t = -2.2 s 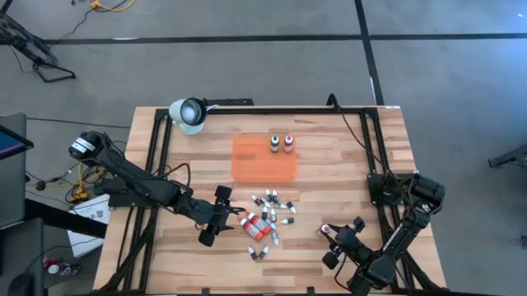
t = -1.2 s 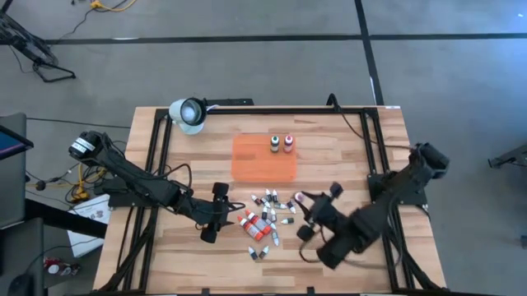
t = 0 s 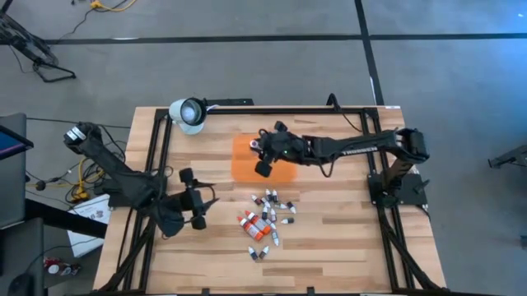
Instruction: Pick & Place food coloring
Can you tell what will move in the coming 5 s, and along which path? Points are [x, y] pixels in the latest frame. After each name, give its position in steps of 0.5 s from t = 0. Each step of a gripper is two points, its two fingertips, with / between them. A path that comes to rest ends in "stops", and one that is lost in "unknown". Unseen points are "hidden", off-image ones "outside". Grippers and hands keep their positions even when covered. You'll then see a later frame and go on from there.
robot's left gripper: [216, 185]/[219, 197] [208, 177]/[213, 189] [207, 175]/[212, 187] [207, 175]/[212, 187] [206, 175]/[212, 187] [206, 175]/[212, 187] [206, 175]/[212, 187] [206, 175]/[212, 187] [206, 175]/[212, 186] [209, 161]/[216, 171] [234, 159]/[236, 171]
robot's right gripper: [252, 147]/[255, 142] [251, 142]/[254, 137] [255, 138]/[258, 134] [256, 139]/[260, 134] [255, 140]/[260, 135] [252, 139]/[256, 133] [243, 142]/[246, 136] [245, 147]/[246, 144] [250, 145]/[250, 145] [255, 147]/[255, 147] [284, 174]/[284, 174]

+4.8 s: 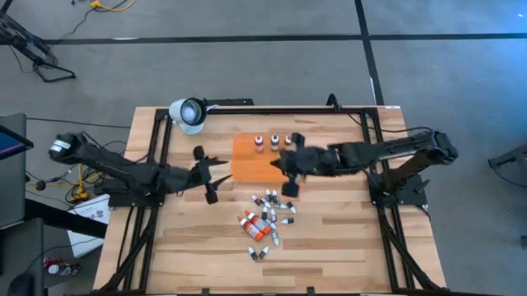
robot's left gripper: [229, 161]/[233, 173] [236, 180]/[235, 192] [241, 212]/[236, 224] [247, 220]/[242, 231] [245, 218]/[241, 229] [245, 217]/[240, 227] [245, 217]/[240, 228] [246, 218]/[242, 229] [245, 220]/[243, 226] [243, 220]/[241, 226] [238, 214]/[235, 220]
robot's right gripper: [272, 165]/[272, 165] [298, 194]/[298, 194] [308, 213]/[308, 213] [310, 219]/[310, 219] stops

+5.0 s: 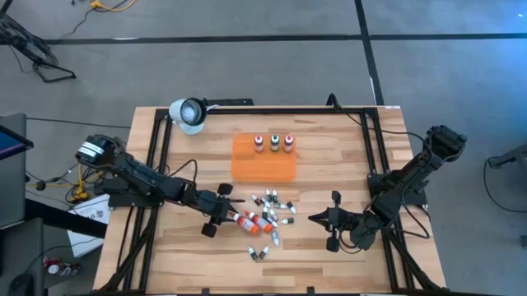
red food coloring bottle: [245, 223] [229, 213] [217, 206] [210, 204] [208, 205] [208, 206] [211, 208] [212, 209] [211, 208] [207, 205] [201, 201]
robot's left gripper: [238, 214]/[235, 220] [221, 205]/[219, 211] [208, 199]/[207, 205] [198, 195]/[197, 201] [195, 196]/[194, 203] [192, 191]/[191, 197] [189, 192]/[188, 198] [190, 192]/[189, 200] [192, 188]/[191, 196] [194, 188]/[193, 196] [194, 182]/[194, 190]

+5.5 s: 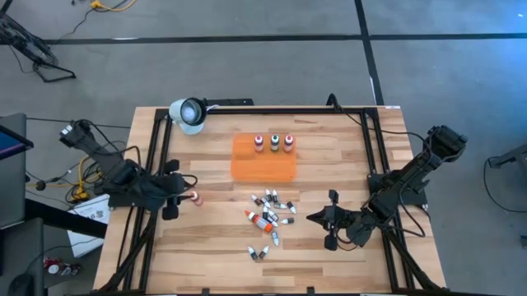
red food coloring bottle: [196, 198] [196, 198] [196, 198] [196, 198] [196, 198] [196, 198] [196, 198] [198, 197] [206, 191] [220, 173] [233, 158]
robot's left gripper: [194, 188]/[194, 196] [197, 188]/[197, 196] [197, 189]/[198, 197] [195, 189]/[196, 197] [193, 191]/[194, 199] [193, 192]/[194, 200] [193, 193]/[194, 199] [194, 191]/[196, 197] [203, 186]/[204, 193] [214, 165]/[216, 172] [232, 152]/[233, 158]

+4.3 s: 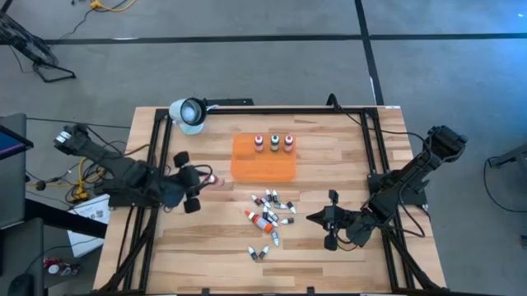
red food coloring bottle: [215, 181] [227, 161] [240, 152] [245, 146] [247, 143] [250, 144] [251, 144] [252, 143] [254, 142] [256, 142] [259, 142]
robot's left gripper: [210, 174]/[211, 181] [224, 155]/[225, 162] [239, 145]/[240, 152] [244, 139]/[246, 145] [246, 136]/[248, 142] [248, 139]/[249, 144] [249, 137]/[250, 142] [251, 136]/[252, 141] [252, 136]/[253, 142] [257, 139]/[258, 144] [257, 138]/[258, 143]

